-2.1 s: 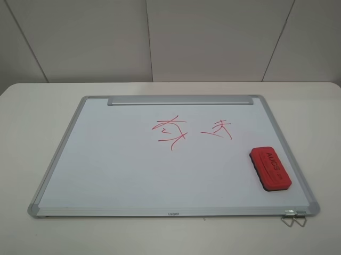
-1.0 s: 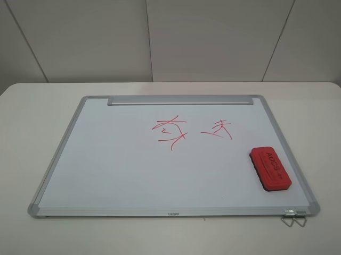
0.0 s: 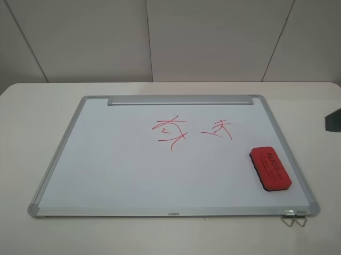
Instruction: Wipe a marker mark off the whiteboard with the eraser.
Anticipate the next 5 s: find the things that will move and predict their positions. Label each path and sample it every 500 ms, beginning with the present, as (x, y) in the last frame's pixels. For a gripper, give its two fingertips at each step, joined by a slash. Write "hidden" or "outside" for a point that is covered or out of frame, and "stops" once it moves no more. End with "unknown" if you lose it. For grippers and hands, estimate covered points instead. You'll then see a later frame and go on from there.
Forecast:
red whiteboard eraser: (271, 168) (271, 168) (271, 168) (271, 168) (271, 168) (271, 168) (271, 168) (271, 168) (255, 141) (206, 133) (159, 136)
black robot gripper: (327, 130)/(340, 129) (264, 140)/(308, 137) (255, 150)/(295, 145) (249, 159)/(289, 154) (247, 167)/(287, 163) (249, 168)/(288, 164) (255, 169)/(284, 165) (258, 169)/(284, 165) (242, 143)/(265, 135) (195, 136)/(214, 126) (148, 141)/(165, 129)

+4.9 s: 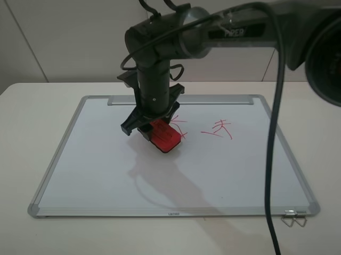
red whiteboard eraser: (159, 134) (160, 141) (169, 133) (177, 125) (181, 119) (164, 128) (156, 131) (185, 120) (191, 110) (218, 131) (256, 157)
black robot gripper: (148, 139)/(165, 127) (150, 147)/(166, 134) (158, 138)/(175, 127) (167, 129)/(184, 119) (171, 123)/(188, 114) (154, 133)/(170, 123) (146, 137)/(162, 126) (175, 123)/(192, 115) (180, 113)/(200, 105) (206, 133)/(229, 126) (241, 156)/(268, 152)

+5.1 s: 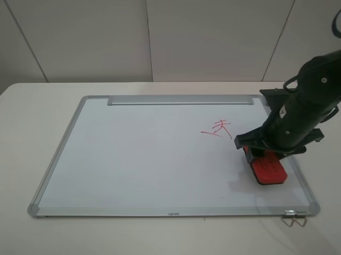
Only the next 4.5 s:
red whiteboard eraser: (265, 163) (274, 168) (277, 174) (276, 178) stops
black robot gripper: (250, 162)/(278, 158) (258, 167)/(288, 164) (260, 173)/(290, 170) (258, 172)/(295, 169) (254, 167)/(299, 163) outside outside outside outside outside

